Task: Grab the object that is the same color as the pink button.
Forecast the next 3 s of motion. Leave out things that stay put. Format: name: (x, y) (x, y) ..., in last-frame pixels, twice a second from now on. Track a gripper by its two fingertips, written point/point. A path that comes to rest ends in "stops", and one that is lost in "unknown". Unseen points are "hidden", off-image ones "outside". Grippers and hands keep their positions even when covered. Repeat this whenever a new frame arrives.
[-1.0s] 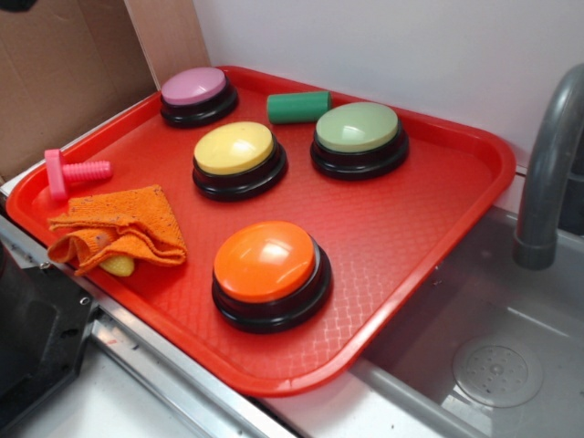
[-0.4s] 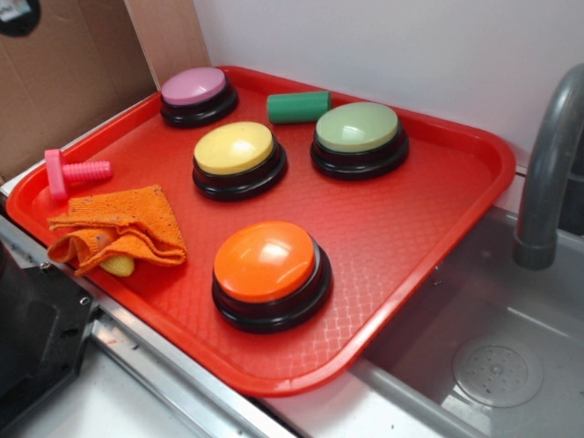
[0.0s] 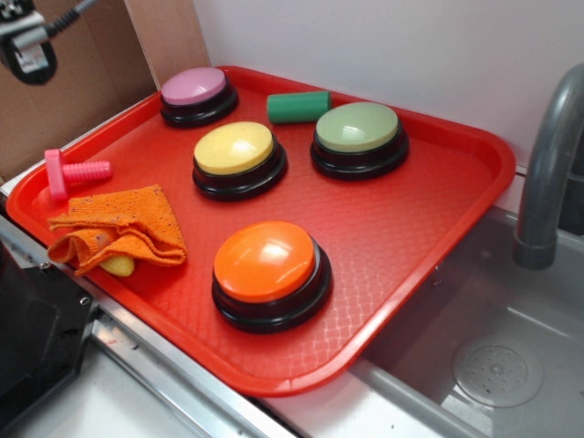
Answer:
pink plastic bolt: (72, 172) (72, 172) (56, 181) (54, 181) (55, 181) (58, 177) (64, 168)
robot's right gripper: (21, 50)/(44, 69) (58, 101)/(60, 130) (59, 151)/(57, 182) (63, 161)/(65, 191) (68, 167)/(70, 186) (77, 176)/(78, 190) (89, 130)/(97, 142)

